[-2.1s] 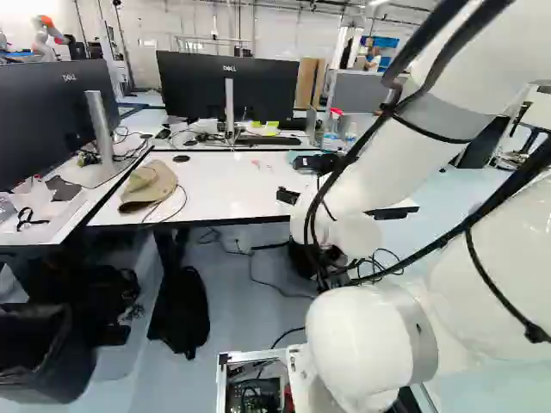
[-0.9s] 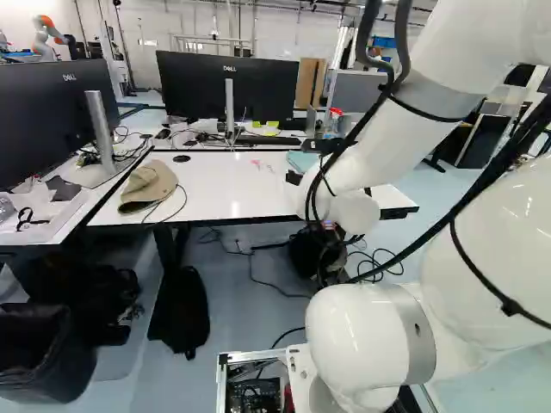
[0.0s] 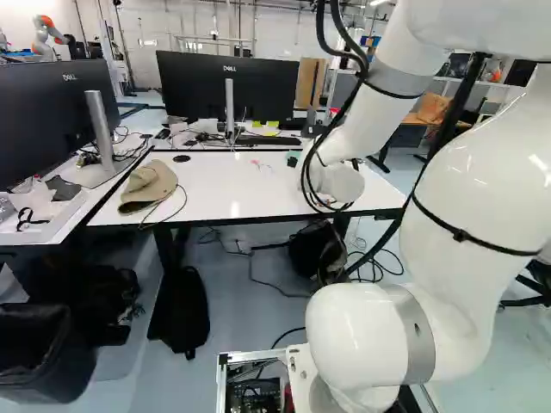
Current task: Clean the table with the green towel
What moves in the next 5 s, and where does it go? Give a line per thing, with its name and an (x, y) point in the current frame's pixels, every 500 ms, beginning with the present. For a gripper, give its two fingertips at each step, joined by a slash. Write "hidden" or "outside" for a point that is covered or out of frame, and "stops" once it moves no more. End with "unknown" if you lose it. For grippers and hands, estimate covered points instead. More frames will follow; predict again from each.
robot's right gripper: (294, 159)/(327, 161) (291, 154)/(323, 156) (288, 150)/(319, 151) (286, 145)/(315, 147) (284, 144)/(312, 145) (282, 146)/(308, 147) (283, 151)/(308, 152) (287, 157)/(312, 158) (293, 163)/(318, 165) (294, 165)/(319, 167) (301, 166)/(311, 167)

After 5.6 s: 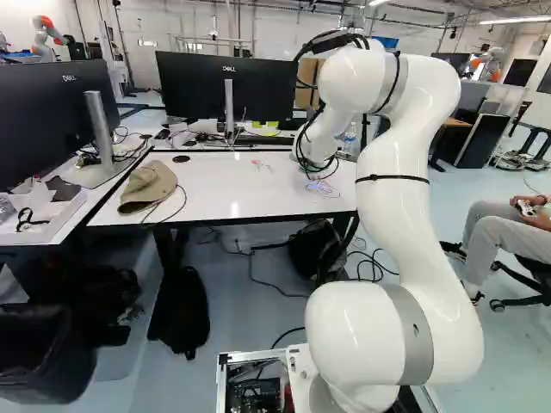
green towel: (310, 161) (309, 158) (309, 154) (309, 152) (309, 151) (308, 153) (308, 158) (310, 163) (313, 169) (315, 174) (318, 181)
robot's right gripper: (304, 165)/(308, 165) (305, 158)/(310, 159) (306, 152)/(311, 152) (307, 145)/(312, 146) (306, 146)/(312, 147) (306, 150)/(311, 151) (306, 155)/(312, 155) (310, 160)/(316, 160) (313, 163)/(320, 164) (316, 170)/(323, 170) (319, 177)/(325, 177)

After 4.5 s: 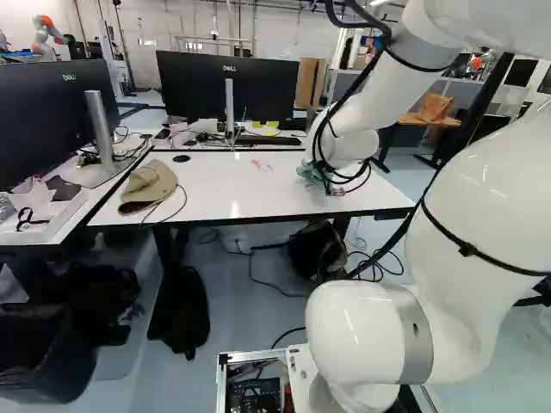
green towel: (315, 174) (318, 181) (321, 186) (324, 189) (326, 190) (329, 190) (331, 190) (330, 188) (328, 185) (325, 179) (320, 175)
robot's right gripper: (316, 170)/(323, 170) (319, 177)/(325, 177) (322, 184)/(329, 184) (326, 190)/(332, 191) (329, 193)/(335, 194) (332, 192)/(339, 193) (334, 194)/(341, 195) (334, 194)/(340, 195) (330, 188)/(336, 189) (325, 181)/(331, 182) (316, 177)/(322, 178)

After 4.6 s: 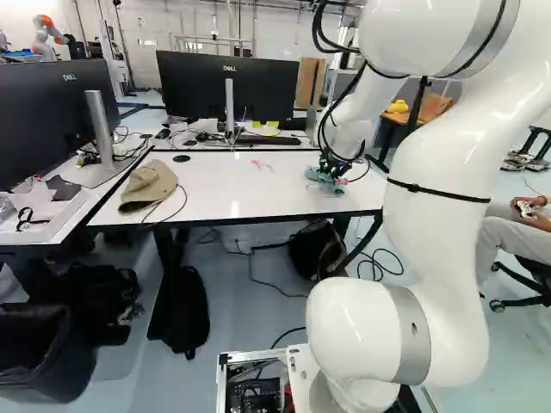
green towel: (325, 178) (319, 175) (316, 179) (314, 184) (319, 186) (327, 188) (333, 188) (331, 182) (325, 178) (318, 180) (312, 184)
robot's right gripper: (324, 180)/(329, 181) (314, 177)/(320, 178) (309, 181)/(314, 181) (308, 187)/(314, 188) (312, 194)/(318, 194) (324, 193)/(330, 194) (333, 190)/(339, 191) (329, 184)/(335, 185) (321, 179)/(326, 180) (313, 182)/(318, 182) (306, 187)/(312, 187)

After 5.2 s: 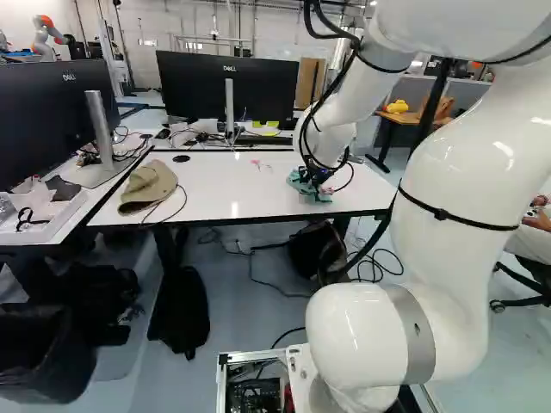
green towel: (309, 186) (307, 191) (315, 196) (325, 197) (330, 193) (328, 187) (322, 182) (315, 177) (304, 178) (294, 182) (288, 186)
robot's right gripper: (303, 189)/(309, 189) (303, 196)/(309, 196) (311, 202)/(318, 202) (324, 201)/(330, 202) (331, 196)/(337, 196) (325, 189)/(331, 189) (315, 183)/(321, 183) (314, 176)/(320, 177) (303, 176)/(309, 176) (293, 179)/(299, 179) (285, 184)/(291, 184)

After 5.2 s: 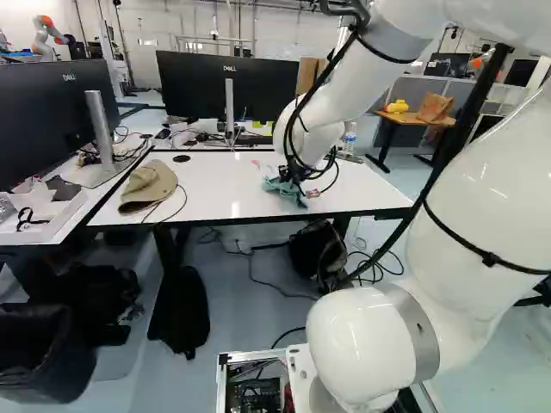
green towel: (285, 188) (284, 189) (283, 186) (285, 177) (293, 174) (304, 174) (314, 174) (317, 174) (316, 177) (316, 181) (316, 184)
robot's right gripper: (283, 187)/(290, 187) (283, 189)/(289, 188) (283, 185)/(290, 185) (285, 173)/(291, 173) (292, 172)/(298, 172) (304, 172)/(310, 172) (316, 172)/(322, 172) (318, 171)/(324, 171) (317, 178)/(323, 179) (315, 186)/(321, 187) (315, 186)/(321, 187)

